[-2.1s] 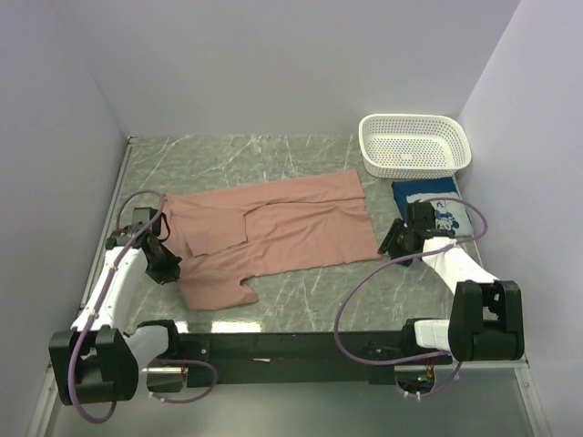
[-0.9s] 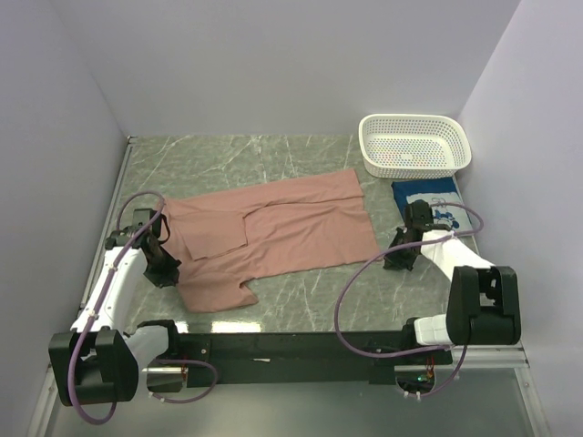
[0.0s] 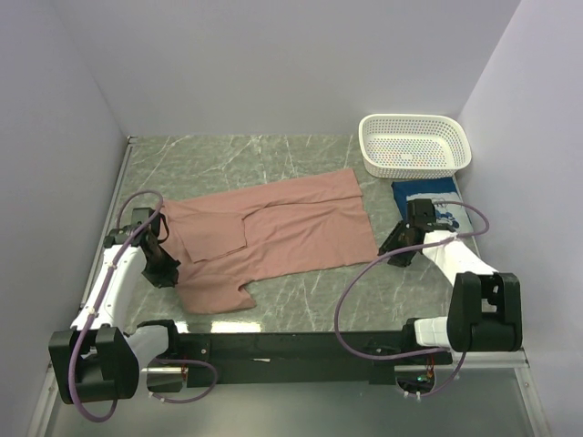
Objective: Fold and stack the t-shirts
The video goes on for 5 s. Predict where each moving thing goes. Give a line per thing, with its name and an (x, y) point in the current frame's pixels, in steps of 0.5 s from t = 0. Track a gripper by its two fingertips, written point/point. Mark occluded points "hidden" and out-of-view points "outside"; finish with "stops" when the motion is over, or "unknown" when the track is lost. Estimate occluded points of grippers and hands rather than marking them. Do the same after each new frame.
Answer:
robot's left gripper: (175, 283)/(175, 283) (174, 283)/(174, 283) (174, 282)/(174, 282) (174, 286)/(174, 286) (174, 289)/(174, 289) (172, 281)/(172, 280) (170, 261)/(170, 261) (172, 252)/(172, 252) (172, 247)/(172, 247) (167, 250)/(178, 239) (162, 256)/(182, 238)
robot's right gripper: (379, 254)/(388, 261) (372, 256)/(381, 262) (378, 258)/(378, 258) (387, 259)/(387, 259) (387, 247)/(387, 247) (382, 231)/(382, 231) (376, 215)/(376, 215) (373, 209)/(373, 209) (373, 209)/(373, 209) (371, 209)/(375, 211) (358, 207)/(370, 212)

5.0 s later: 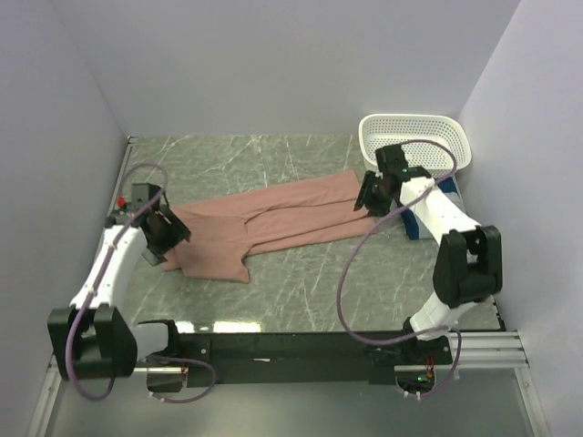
robot's left gripper: (167, 259)/(187, 241) (205, 284)/(217, 272) (218, 278)/(222, 274) (218, 260)/(218, 260) (221, 217)/(221, 217) (208, 204)/(224, 193) (161, 252)/(181, 228) (161, 277)/(177, 250) (165, 278)/(176, 257) (167, 267)/(167, 267) (159, 271)/(159, 271)
robot's right gripper: (356, 209)/(368, 214) (343, 246)/(356, 249) (342, 250)/(354, 254) (342, 252)/(355, 255) (343, 254)/(356, 256) (344, 252)/(356, 255) (362, 237)/(375, 247) (364, 229)/(374, 241) (365, 224)/(370, 233) (371, 231)/(371, 231) (381, 246)/(381, 246)

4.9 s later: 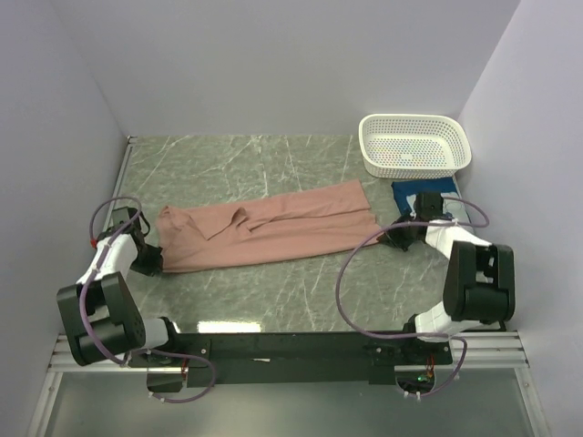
robot's left gripper: (159, 270)/(159, 270) (157, 279)/(162, 269) (143, 259)/(154, 237) (195, 244)/(201, 237) (201, 241)/(208, 234) (205, 243)/(209, 239) (206, 230)/(206, 230) (201, 222)/(201, 222) (197, 216)/(197, 216) (190, 216)/(190, 216) (189, 224)/(189, 224)
robot's right gripper: (380, 240)/(380, 240) (384, 251)/(390, 257) (346, 223)/(354, 226) (281, 211)/(288, 210) (256, 213)/(262, 211) (245, 219)/(251, 217) (244, 220)/(249, 217) (241, 218)/(247, 215) (246, 216)/(246, 216) (244, 217)/(244, 217) (245, 221)/(245, 221)

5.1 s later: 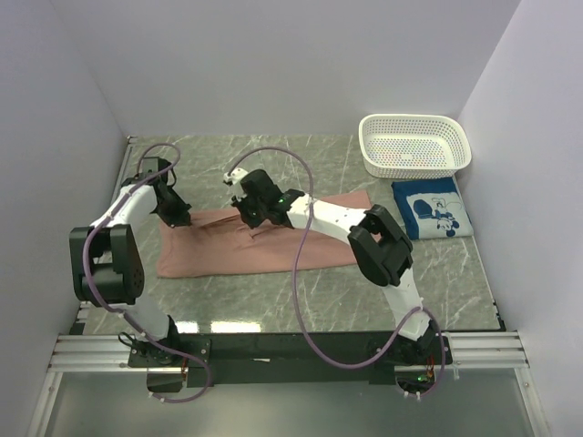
pink t-shirt: (270, 236) (270, 236) (270, 236) (270, 236) (270, 236) (270, 236) (270, 235) (271, 234) (269, 243) (262, 236) (258, 232)
robot's left gripper: (189, 223)/(189, 223) (188, 235)/(188, 235) (186, 243)/(186, 243) (175, 232)/(180, 228) (191, 231)/(191, 231) (182, 231)/(183, 231) (197, 224)/(201, 221) (208, 236)/(211, 235) (215, 205)/(218, 203) (229, 176)/(235, 174) (223, 166)/(242, 161)
robot's right gripper: (245, 219)/(245, 219) (246, 233)/(246, 233) (253, 243)/(257, 238) (237, 234)/(243, 230) (226, 238)/(231, 236) (252, 231)/(257, 230) (301, 245)/(312, 242) (308, 254)/(319, 251) (275, 295)/(285, 289) (245, 294)/(255, 288) (287, 265)/(302, 260)

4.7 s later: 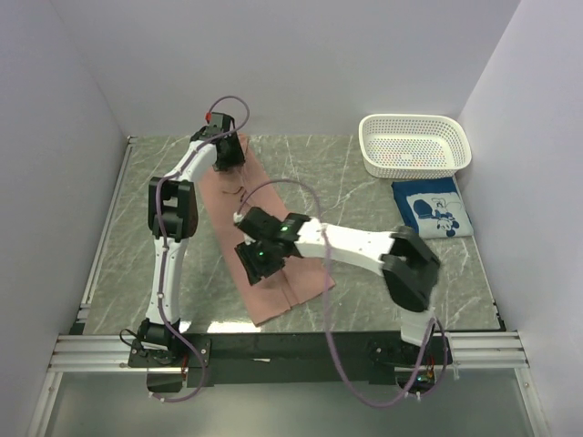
pink t-shirt: (259, 233) (257, 232) (255, 230) (255, 230) (255, 230) (255, 230) (255, 234) (262, 250) (257, 236) (251, 218) (250, 214)
robot's left gripper: (227, 169)/(241, 165) (215, 150)/(236, 142) (218, 227)/(237, 218) (225, 295)/(243, 285) (243, 312)/(255, 305) (248, 317)/(259, 312) (255, 319)/(255, 319) (251, 340)/(251, 340) (234, 283)/(234, 283) (214, 246)/(214, 246) (217, 234)/(217, 234)
robot's right gripper: (252, 282)/(264, 275) (322, 274)/(337, 271) (323, 279)/(336, 277) (325, 281)/(326, 281) (323, 283)/(323, 283) (322, 284)/(322, 284) (322, 285)/(322, 285) (336, 308)/(336, 308) (310, 256)/(310, 256) (295, 224)/(295, 224) (292, 215)/(292, 215)

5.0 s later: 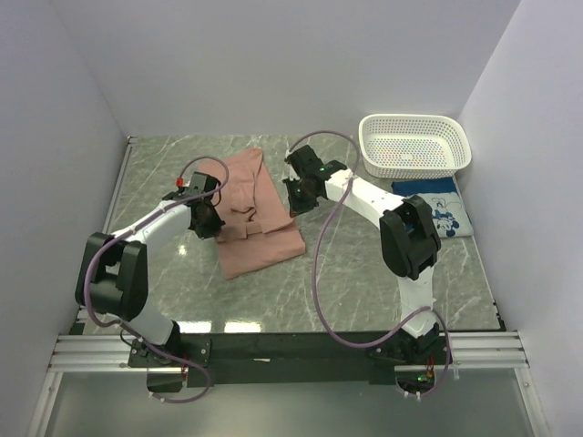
robot's left gripper: (217, 234)/(217, 234) (210, 238)/(224, 230) (234, 237)/(238, 235) (242, 265)/(245, 263) (238, 269)/(242, 268) (236, 259)/(240, 257) (227, 245)/(230, 243) (213, 197)/(216, 194) (220, 242)/(223, 240) (233, 263)/(233, 262) (229, 269)/(229, 269)
robot's right gripper: (292, 215)/(292, 215) (287, 215)/(294, 214) (273, 214)/(278, 213) (256, 236)/(258, 235) (255, 197)/(261, 196) (273, 227)/(278, 226) (276, 249)/(281, 249) (276, 250)/(281, 249) (272, 250)/(276, 250) (282, 253)/(285, 254) (298, 255)/(301, 257)

